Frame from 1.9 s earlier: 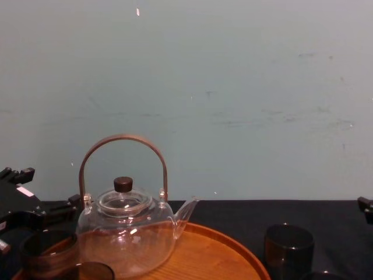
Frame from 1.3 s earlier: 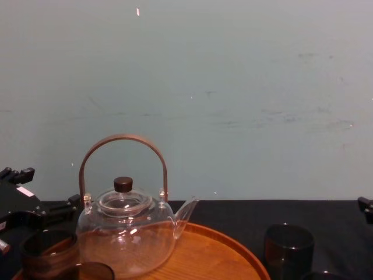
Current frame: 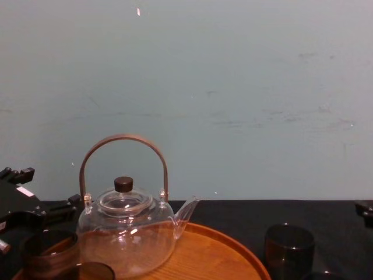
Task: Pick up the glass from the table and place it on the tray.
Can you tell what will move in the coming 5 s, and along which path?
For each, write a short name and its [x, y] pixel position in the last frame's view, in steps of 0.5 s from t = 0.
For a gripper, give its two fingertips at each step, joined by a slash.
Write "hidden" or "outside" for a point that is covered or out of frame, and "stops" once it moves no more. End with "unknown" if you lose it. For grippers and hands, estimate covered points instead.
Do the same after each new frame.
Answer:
smoky glass cup: [325, 279] [325, 279] [325, 279] [325, 279] [325, 279] [325, 279] [323, 279] [320, 279] [319, 279] [319, 279] [314, 279]
right gripper: [358, 208]/[372, 184] [360, 229]/[372, 205] [343, 272]/[372, 246] outside outside outside [325, 279]/[362, 279] [311, 279]/[348, 279] [301, 279]/[336, 279] [297, 279]/[331, 279] [291, 279]/[325, 275]

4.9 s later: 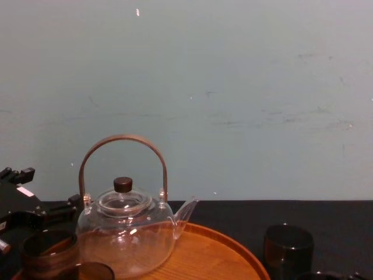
smoky glass cup: [318, 279] [300, 278] [229, 269] [199, 278] [192, 279] [190, 279] stops
right gripper: [295, 279]/[329, 279] [273, 279]/[308, 256] [199, 278]/[239, 243] [172, 279]/[208, 254] [165, 279]/[201, 270] [157, 279]/[203, 271] [163, 279]/[212, 246] [227, 240]/[269, 204] [303, 237]/[344, 212] [312, 243]/[352, 224] [293, 243]/[331, 223]

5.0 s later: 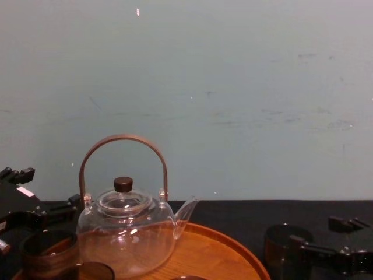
smoky glass cup: [288, 253] [287, 253] [286, 253] [286, 251] [289, 244] [291, 236] [269, 221] [248, 215] [229, 226] [219, 241] [217, 248]
right gripper: [293, 243]/[331, 223] [281, 246]/[319, 226] [271, 248]/[308, 228] [269, 247]/[305, 228] [272, 239]/[307, 221] [275, 230]/[309, 213] [253, 217]/[287, 195] [231, 212]/[265, 188] [211, 223]/[246, 197] [200, 240]/[235, 212] [198, 248]/[233, 220]

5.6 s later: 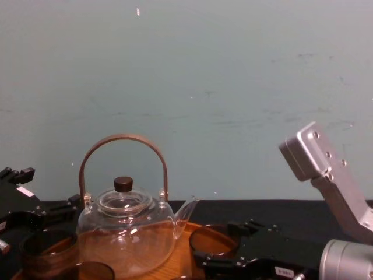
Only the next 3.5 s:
right gripper: [196, 258]/[230, 230] [196, 261]/[231, 231] [196, 263]/[233, 231] [204, 229]/[242, 199] [235, 198]/[273, 173] [276, 192]/[307, 168] [318, 191]/[340, 167] [360, 190]/[372, 166]

